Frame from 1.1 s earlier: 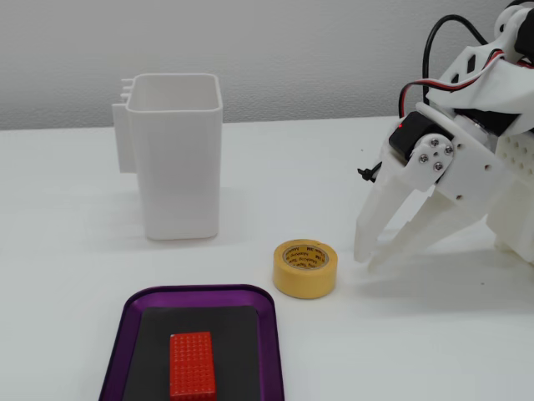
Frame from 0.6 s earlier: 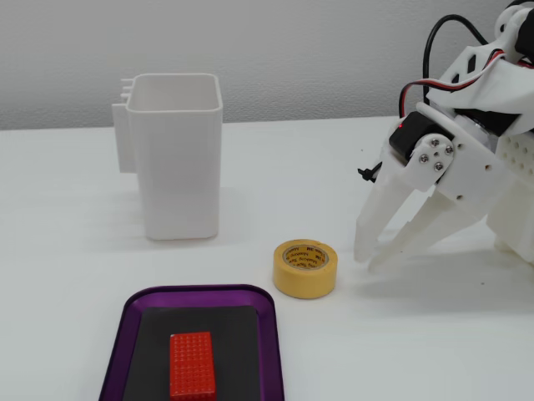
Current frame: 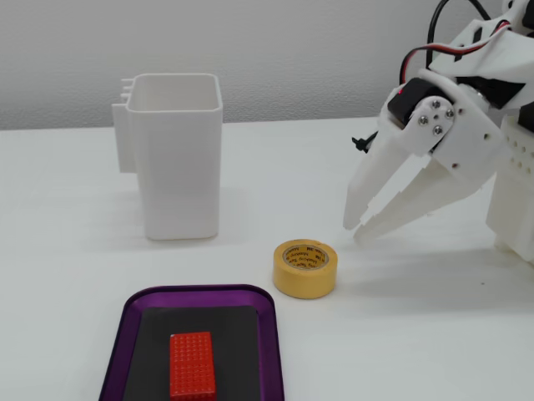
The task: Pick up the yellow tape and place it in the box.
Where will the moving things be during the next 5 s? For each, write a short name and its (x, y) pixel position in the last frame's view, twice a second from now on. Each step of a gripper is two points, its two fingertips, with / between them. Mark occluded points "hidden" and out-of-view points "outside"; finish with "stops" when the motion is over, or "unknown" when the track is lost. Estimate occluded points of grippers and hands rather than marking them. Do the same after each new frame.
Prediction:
yellow tape roll: (305, 268) (305, 268) (305, 268) (305, 267) (317, 269) (325, 270) (325, 270) (302, 274) (274, 279) (245, 284) (230, 296)
gripper: (376, 172)/(376, 172) (373, 185)/(368, 178) (337, 219)/(329, 208) (329, 228)/(322, 217) (340, 211)/(332, 200) (342, 196)/(334, 185) (364, 213)/(355, 202) (363, 233)/(359, 228) (306, 166)/(305, 165) (281, 250)/(281, 249) (255, 279)/(255, 278)

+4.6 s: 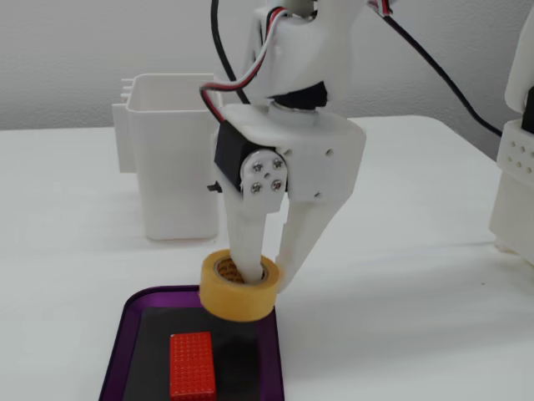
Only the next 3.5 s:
yellow tape roll: (239, 285) (227, 298) (215, 312) stops
gripper: (275, 261)/(275, 261) (257, 282)/(256, 281) (253, 265)/(245, 251) (238, 134)/(230, 123) (327, 75)/(314, 67) (355, 186)/(346, 174) (367, 221)/(360, 209) (395, 235)/(391, 230)

